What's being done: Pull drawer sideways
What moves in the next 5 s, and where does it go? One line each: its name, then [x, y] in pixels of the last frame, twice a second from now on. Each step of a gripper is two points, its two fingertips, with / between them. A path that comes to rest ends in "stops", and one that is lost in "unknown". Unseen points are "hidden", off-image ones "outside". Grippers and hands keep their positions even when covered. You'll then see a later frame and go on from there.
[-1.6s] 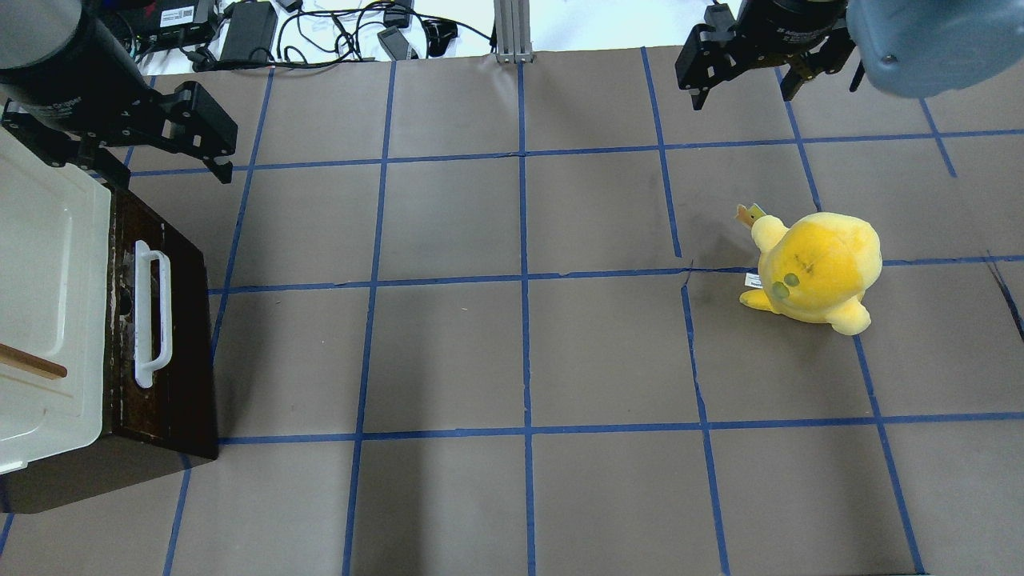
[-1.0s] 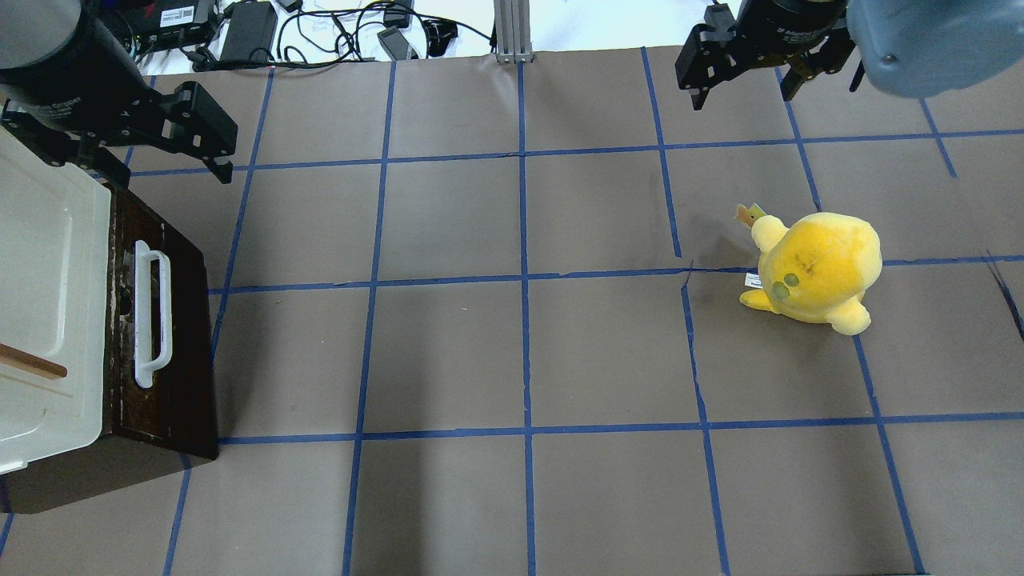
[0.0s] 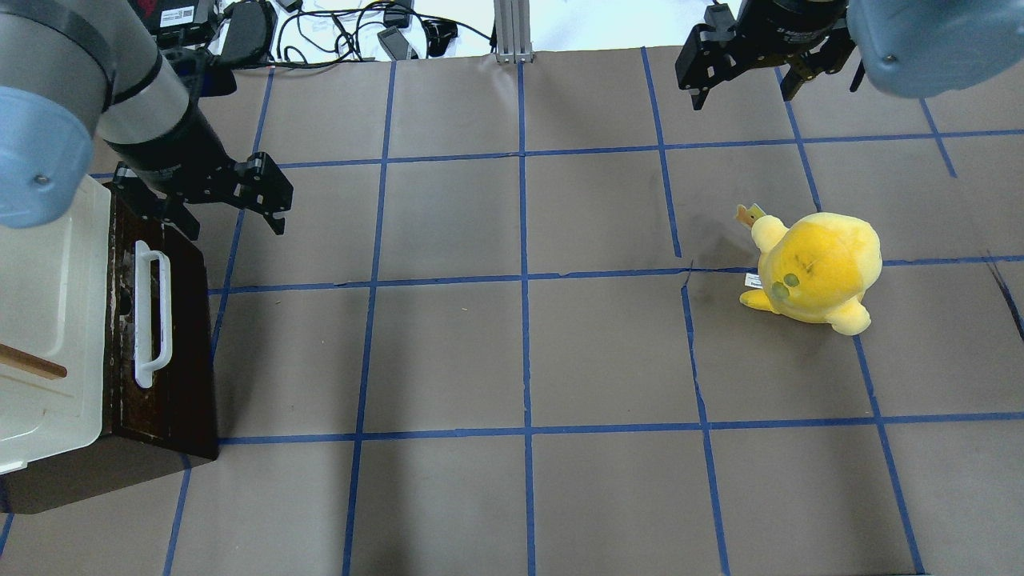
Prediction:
robot's left gripper: [209, 247]/[284, 241] [206, 299]/[279, 298] [175, 304]/[244, 323] [146, 271]/[201, 310] [151, 269]/[200, 306] [149, 281]/[182, 309] [146, 287]/[176, 313] [150, 294]/[167, 309] stops

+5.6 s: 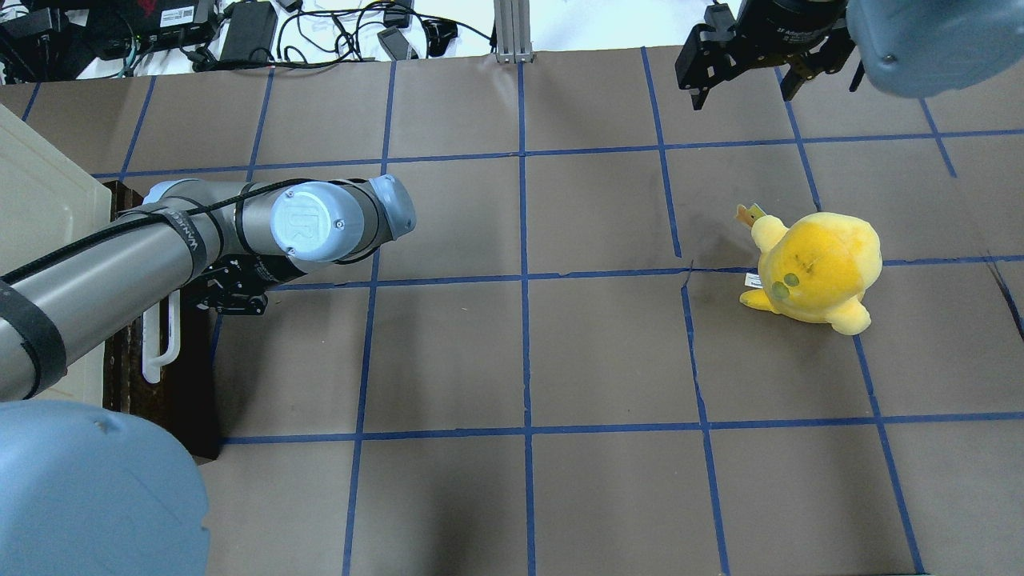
wooden drawer with white handle: [98, 317] [105, 315] [109, 315] [116, 314] [123, 314] [129, 313] [136, 312] [143, 311] [149, 310] [154, 310] [159, 309]
robot's left gripper: [164, 292]/[178, 305] [170, 291]/[184, 305] [174, 286]/[188, 300] [182, 286]/[196, 299] [188, 285]/[201, 299] [193, 281]/[206, 295] [202, 279]/[214, 293] [210, 278]/[222, 292] [216, 277]/[228, 291] [223, 273]/[235, 288] [226, 273]/[238, 287]

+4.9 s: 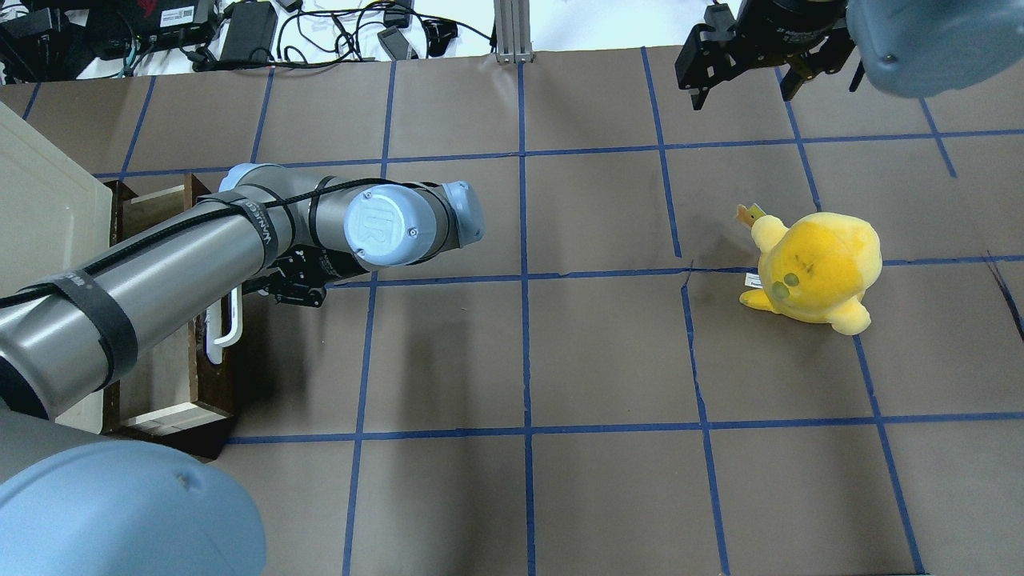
wooden drawer with white handle: [158, 309] [160, 309] [164, 308] [171, 307] [180, 306] [187, 307] stops
robot's left gripper: [225, 273]/[237, 287] [228, 272]/[240, 286] [233, 271]/[244, 285] [241, 271]/[253, 286] [251, 267]/[261, 282] [250, 258]/[266, 278] [232, 228]/[276, 277] [252, 223]/[317, 257] [256, 222]/[335, 236] [261, 184]/[339, 183] [253, 189]/[332, 187]

